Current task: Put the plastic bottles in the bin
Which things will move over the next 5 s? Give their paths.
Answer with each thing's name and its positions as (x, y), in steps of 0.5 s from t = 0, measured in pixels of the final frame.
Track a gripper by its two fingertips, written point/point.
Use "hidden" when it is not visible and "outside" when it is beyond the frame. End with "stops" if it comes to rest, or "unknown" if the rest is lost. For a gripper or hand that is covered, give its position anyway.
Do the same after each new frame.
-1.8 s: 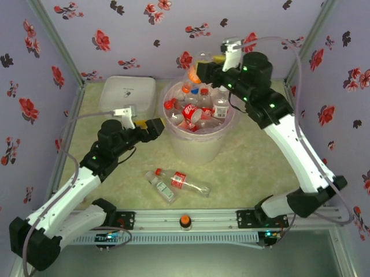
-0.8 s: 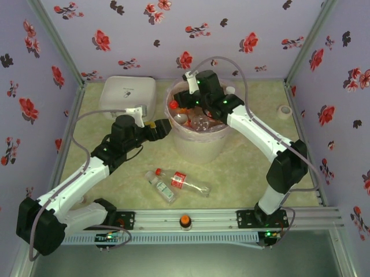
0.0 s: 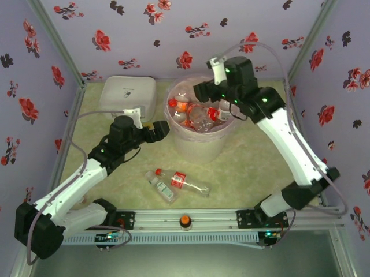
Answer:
clear bottle with green-white label: (161, 187) (161, 187) (161, 187) (161, 187) (161, 187) (165, 184) (161, 180) (155, 177) (139, 159) (138, 113) (151, 118)
cola bottle with red cap: (184, 182) (184, 182) (184, 182) (184, 182) (184, 182) (186, 179) (187, 177) (189, 174) stops
robot's left gripper: (151, 126)/(168, 123) (151, 125)/(168, 123) (150, 126)/(167, 123) (140, 135)/(159, 130) (140, 179)/(157, 167) (161, 195)/(178, 183) (167, 193)/(177, 184) (156, 186)/(165, 177) (141, 165)/(151, 157) (141, 128)/(154, 129) (151, 130)/(162, 135)
robot's right gripper: (198, 87)/(217, 79) (211, 113)/(223, 108) (197, 117)/(207, 113) (194, 112)/(206, 107) (209, 103)/(229, 97) (225, 101)/(246, 99) (229, 103)/(251, 101) (230, 106)/(251, 104) (224, 101)/(244, 98) (179, 88)/(193, 80) (151, 100)/(160, 93)

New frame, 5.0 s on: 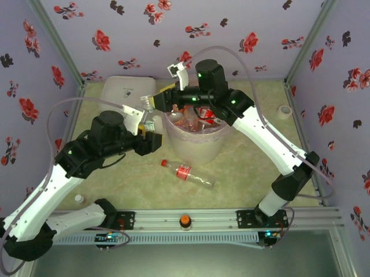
clear bottle with green-white label: (151, 118) (160, 111) (183, 98) (208, 86) (204, 98) stops
robot's left gripper: (151, 130)/(162, 135) (158, 127)/(168, 132) (153, 121)/(171, 130) (143, 131)/(165, 134) (144, 146)/(164, 145) (148, 149)/(167, 147) (150, 166)/(165, 156) (158, 166)/(170, 153) (161, 166)/(171, 154) (165, 167)/(171, 159) (153, 152)/(154, 150)
robot's right gripper: (151, 100)/(161, 93) (152, 99)/(155, 97) (190, 70)/(194, 69) (207, 70)/(212, 69) (190, 83)/(196, 80) (187, 87)/(203, 81) (201, 91)/(212, 86) (195, 94)/(203, 90) (194, 92)/(208, 86) (212, 86)/(228, 81) (222, 92)/(238, 87)

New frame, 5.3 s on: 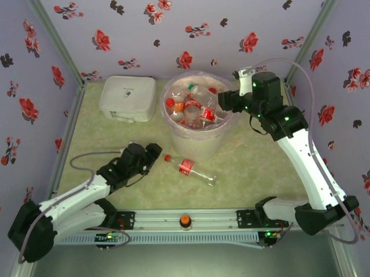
cola bottle with red cap: (191, 170) (191, 170) (186, 166) (158, 149) (145, 128) (154, 118) (161, 102) (168, 87) (164, 87) (165, 87) (175, 91)
robot's left gripper: (153, 161)/(160, 149) (170, 168)/(176, 156) (171, 162)/(173, 158) (140, 140)/(142, 136) (132, 107)/(137, 108) (146, 97)/(151, 98) (139, 99)/(159, 105) (152, 113)/(166, 119) (160, 108)/(167, 111) (161, 109)/(167, 112) (168, 111)/(174, 115)
robot's right gripper: (222, 94)/(239, 90) (223, 95)/(239, 91) (224, 97)/(241, 93) (220, 98)/(235, 93) (173, 115)/(183, 100) (155, 125)/(162, 111) (161, 113)/(165, 107) (169, 91)/(172, 88) (165, 92)/(169, 89) (174, 75)/(186, 68) (177, 64)/(181, 62)

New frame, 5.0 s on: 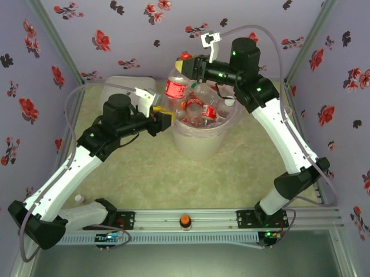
cola bottle with red cap: (175, 91) (205, 77) (202, 81) (200, 84) (197, 84) (200, 83) (207, 86) (204, 89) (198, 92) (198, 92) (199, 89)
robot's left gripper: (168, 111)/(174, 115) (157, 103)/(175, 110) (158, 110)/(178, 113) stops
robot's right gripper: (177, 64)/(181, 62) (217, 47)/(222, 44) (223, 47)/(230, 43) (208, 54)/(214, 51) (196, 59)/(201, 57) (190, 56)/(196, 54) (209, 61)/(215, 59) (195, 66)/(201, 64) (182, 76)/(194, 71) (185, 82)/(203, 75) (187, 84)/(204, 78)

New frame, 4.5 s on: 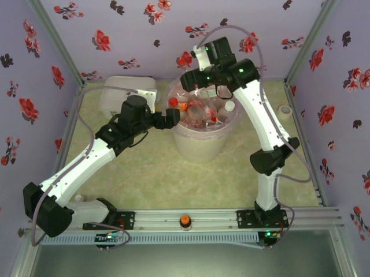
robot's left gripper: (158, 109)/(178, 111) (157, 109)/(177, 111) (156, 109)/(176, 111) (156, 109)/(176, 111) (156, 109)/(176, 111) (142, 103)/(164, 107) (96, 123)/(120, 119) (89, 142)/(111, 138) (93, 136)/(114, 132) (101, 132)/(121, 130) (101, 129)/(121, 127)
robot's right gripper: (185, 82)/(203, 75) (187, 85)/(204, 78) (191, 85)/(201, 81) (195, 92)/(204, 88) (188, 91)/(206, 83) (228, 77)/(254, 74) (263, 104)/(288, 110) (256, 134)/(277, 140) (253, 127)/(273, 133) stops

